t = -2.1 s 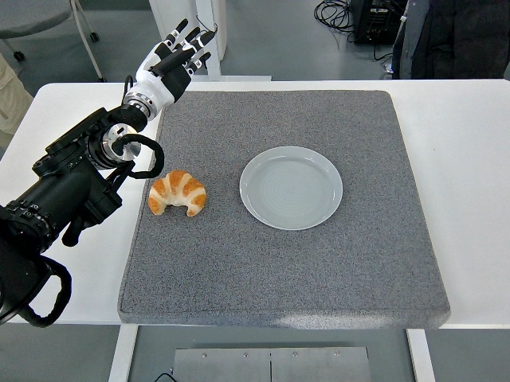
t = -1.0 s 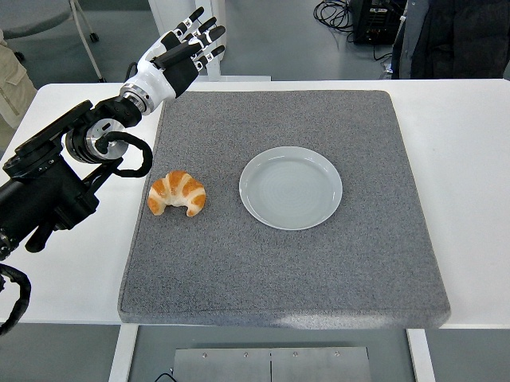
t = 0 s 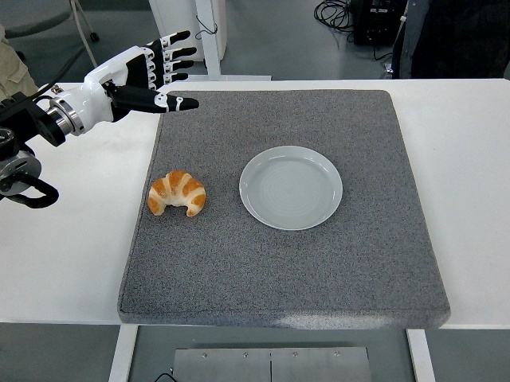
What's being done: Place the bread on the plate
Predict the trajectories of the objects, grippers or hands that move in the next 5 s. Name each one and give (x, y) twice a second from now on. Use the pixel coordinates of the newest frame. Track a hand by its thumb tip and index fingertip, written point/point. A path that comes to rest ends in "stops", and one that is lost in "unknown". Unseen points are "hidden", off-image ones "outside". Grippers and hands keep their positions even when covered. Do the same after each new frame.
croissant bread: (177, 192) (177, 192) (177, 192) (177, 192) (177, 192) (179, 190) (184, 178) (185, 149) (182, 98) (203, 74) (257, 88)
black and white robot hand: (198, 104)/(190, 33) (168, 145)/(172, 62) (154, 195)/(180, 120) (163, 207)/(189, 137) (172, 212)/(195, 144) (182, 206)/(201, 156) (190, 192)/(205, 165) (190, 163)/(207, 135) (188, 113)/(206, 83) (209, 89)/(228, 59) (261, 104)/(283, 75)

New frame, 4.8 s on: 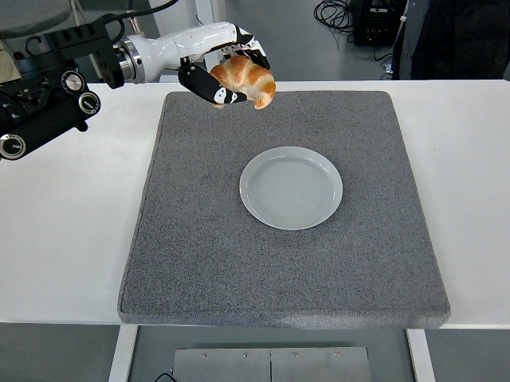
croissant bread: (243, 81) (290, 106) (314, 144) (303, 178) (300, 185) stops
black and white robot hand: (247, 97)/(269, 68) (293, 121)/(317, 94) (315, 158)/(339, 135) (305, 190)/(328, 170) (303, 198)/(324, 178) (301, 201)/(326, 172) (297, 195)/(332, 141) (293, 155)/(324, 81) (285, 84)/(283, 20) (261, 46)/(229, 1) (235, 42)/(200, 7)

